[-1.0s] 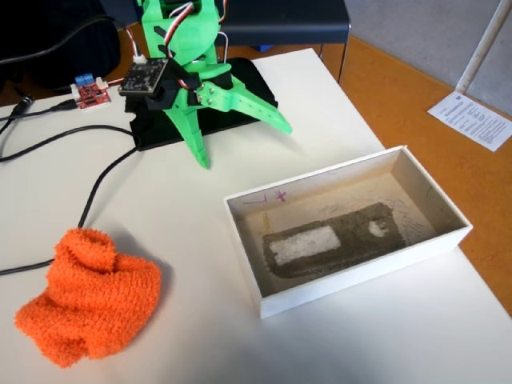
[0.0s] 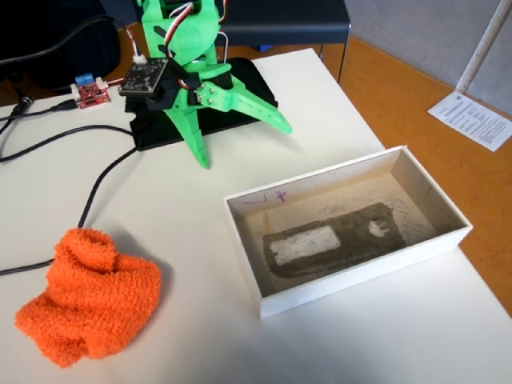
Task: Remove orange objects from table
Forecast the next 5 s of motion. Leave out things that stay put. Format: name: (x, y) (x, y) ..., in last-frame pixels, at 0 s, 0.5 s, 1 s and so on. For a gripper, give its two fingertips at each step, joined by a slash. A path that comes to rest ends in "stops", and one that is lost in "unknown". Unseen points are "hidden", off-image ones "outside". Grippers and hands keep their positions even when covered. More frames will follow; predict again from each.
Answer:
orange fuzzy sock: (90, 299) (90, 299) (90, 299) (90, 299) (90, 299) (90, 299) (89, 298) (84, 294) (70, 291) (50, 286) (281, 115)
green robot gripper: (207, 168)/(290, 131) (207, 168)/(290, 131) (207, 168)/(290, 131) (207, 168)/(290, 131) (207, 168)/(290, 131) (186, 149)/(296, 92) (137, 155)/(272, 92) (90, 240)/(192, 241) (67, 277)/(113, 300) (54, 275)/(72, 286) (257, 100)/(285, 95)

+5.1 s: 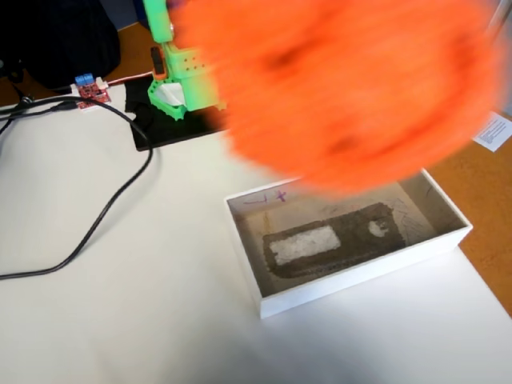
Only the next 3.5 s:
orange fuzzy sock: (340, 72) (318, 154) (366, 149) (407, 158) (394, 171) hidden hidden hidden
green robot gripper: (308, 56)/(340, 48) (291, 142)/(320, 133) (333, 144)/(358, 134) (373, 156)/(397, 144) (363, 168)/(386, 156) outside outside outside

